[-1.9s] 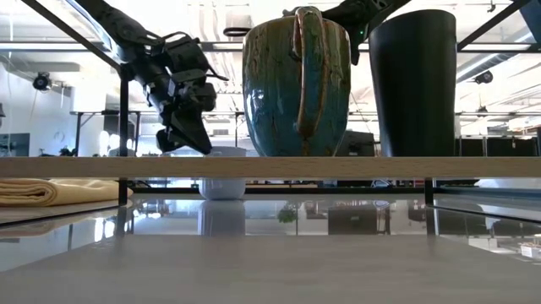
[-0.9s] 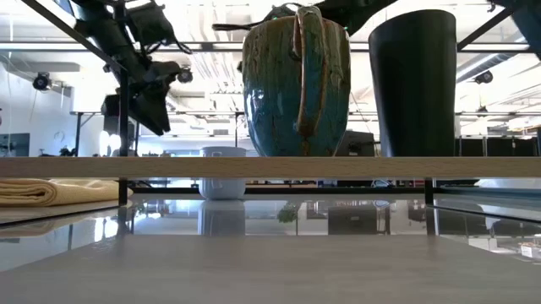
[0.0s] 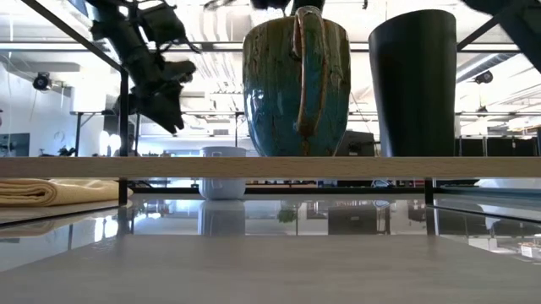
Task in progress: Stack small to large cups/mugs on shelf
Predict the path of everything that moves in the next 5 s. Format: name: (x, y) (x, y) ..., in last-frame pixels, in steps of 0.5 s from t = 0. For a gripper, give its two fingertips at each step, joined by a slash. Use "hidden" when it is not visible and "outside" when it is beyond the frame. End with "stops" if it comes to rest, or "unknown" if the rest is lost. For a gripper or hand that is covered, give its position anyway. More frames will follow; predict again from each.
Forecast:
white mug: (222, 172) (222, 172) (222, 172) (224, 172) (225, 172) (223, 172) (222, 166) (221, 135) (211, 102) (196, 77) (190, 30)
robot's left gripper: (178, 129)/(184, 125) (197, 134)/(203, 131) (201, 144)/(207, 142) (207, 152)/(213, 150) (215, 152)/(221, 150) (209, 164)/(215, 162) (214, 162)/(214, 162) (219, 132)/(219, 132) (196, 90)/(196, 90) (162, 68)/(162, 68) (167, 37)/(167, 37)
robot's right gripper: (278, 101)/(292, 104) (331, 58)/(346, 63) (369, 69)/(385, 75) (367, 76)/(383, 82) (367, 76)/(383, 82) (367, 76)/(383, 82) (368, 77)/(384, 83) (382, 80)/(398, 85) (415, 78)/(429, 80) (436, 45)/(444, 50) (454, 64)/(463, 69)

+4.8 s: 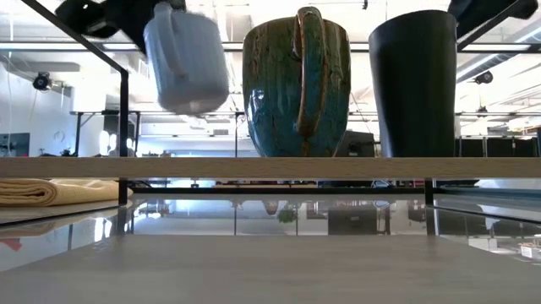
white mug: (187, 62) (177, 41) (163, 57) (158, 78) (154, 103) (162, 97) (161, 96) (163, 98) (167, 99) (170, 101) (171, 101)
robot's left gripper: (163, 63)/(163, 63) (158, 28)/(158, 28) (139, 48)/(139, 48) (125, 77)/(125, 77) (121, 97)/(121, 97) (126, 91)/(126, 91) (133, 90)/(133, 90) (132, 90)/(135, 89) (138, 74)/(155, 68) (159, 40)/(174, 33) outside
robot's right gripper: (446, 44)/(454, 50) (452, 81)/(461, 86) (441, 54)/(448, 61) (441, 53)/(448, 60) (441, 53)/(448, 60) (440, 53)/(448, 60) (439, 56)/(447, 64) (438, 58)/(446, 65) (438, 58)/(446, 65) (438, 57)/(446, 65) outside

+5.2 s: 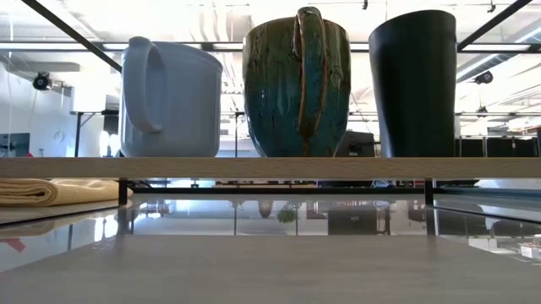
robot's left gripper: outside outside outside outside (172, 75)/(168, 64) (171, 119)/(169, 109) (168, 151)/(167, 141) (161, 175)/(162, 166) (171, 164)/(170, 154) stops
robot's right gripper: outside outside outside outside outside (507, 22)/(489, 31) (504, 62)/(488, 71) stops

